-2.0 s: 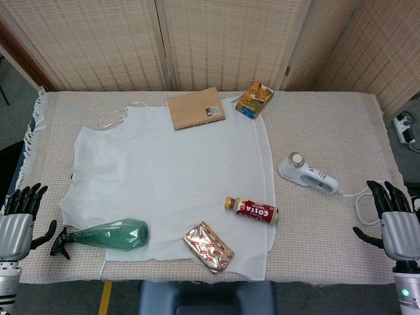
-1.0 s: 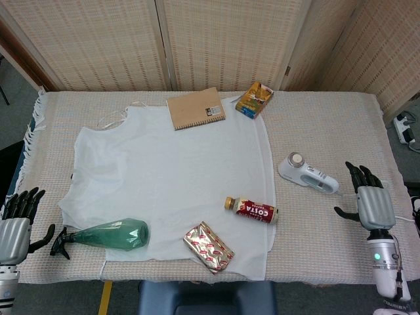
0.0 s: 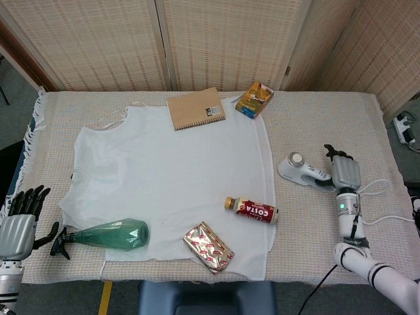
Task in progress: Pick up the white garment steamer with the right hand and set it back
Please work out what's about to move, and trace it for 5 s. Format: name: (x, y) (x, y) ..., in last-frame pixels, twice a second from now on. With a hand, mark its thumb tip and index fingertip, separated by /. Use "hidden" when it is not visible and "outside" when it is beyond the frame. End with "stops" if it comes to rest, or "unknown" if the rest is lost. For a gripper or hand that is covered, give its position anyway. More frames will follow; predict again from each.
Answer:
white garment steamer: (306, 174) (306, 173) (304, 173) (295, 171) (273, 163) (239, 162) (217, 169) (222, 171) (251, 165) (230, 167) (230, 166)
left robot hand: (57, 222)/(50, 188) (58, 222)/(50, 188) (61, 219)/(54, 186) (78, 203)/(78, 174) (120, 183)/(127, 163) (146, 182)/(150, 163) (149, 191)/(152, 167) stops
right robot hand: (315, 180)/(325, 146) (312, 178)/(317, 159) (310, 177)/(312, 165) (300, 176)/(301, 163) (281, 167)/(280, 153) (245, 165)/(244, 152) (220, 171)/(219, 158) (226, 173)/(224, 161) (256, 166)/(255, 155) (235, 167)/(233, 156) (233, 166)/(231, 155)

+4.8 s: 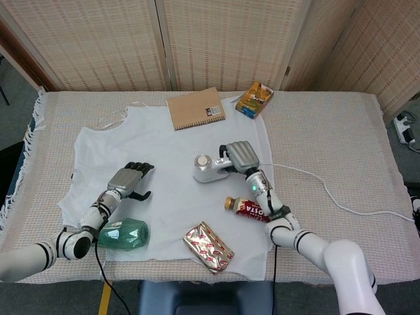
white garment steamer: (220, 168) (244, 162) (250, 158) (230, 162) (228, 163) (242, 154) (240, 158) (240, 168) (256, 168) (252, 171) (264, 175)
right robot hand: (224, 169)/(221, 157) (248, 163)/(247, 152) (254, 160)/(253, 149) (234, 164)/(232, 152) (232, 164)/(231, 153) (245, 156)/(246, 145) (244, 160)/(244, 149) (244, 170)/(243, 158) (261, 170)/(259, 159) (256, 173)/(254, 162) (269, 177)/(267, 165)

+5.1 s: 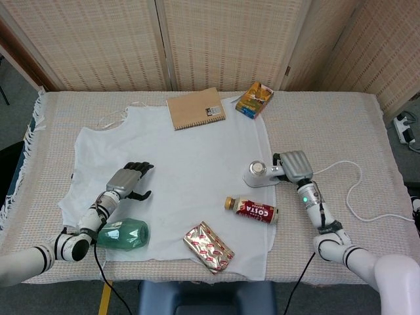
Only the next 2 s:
white garment steamer: (272, 175) (304, 167) (312, 174) stops
left robot hand: (150, 191)/(154, 166) (145, 180)/(146, 152) (128, 173)/(123, 139) (87, 178)/(78, 141) (54, 196)/(39, 159)
right robot hand: (276, 177)/(275, 165) (310, 171)/(310, 158) (317, 180)/(324, 140) (338, 181)/(349, 139) (360, 209)/(376, 166)

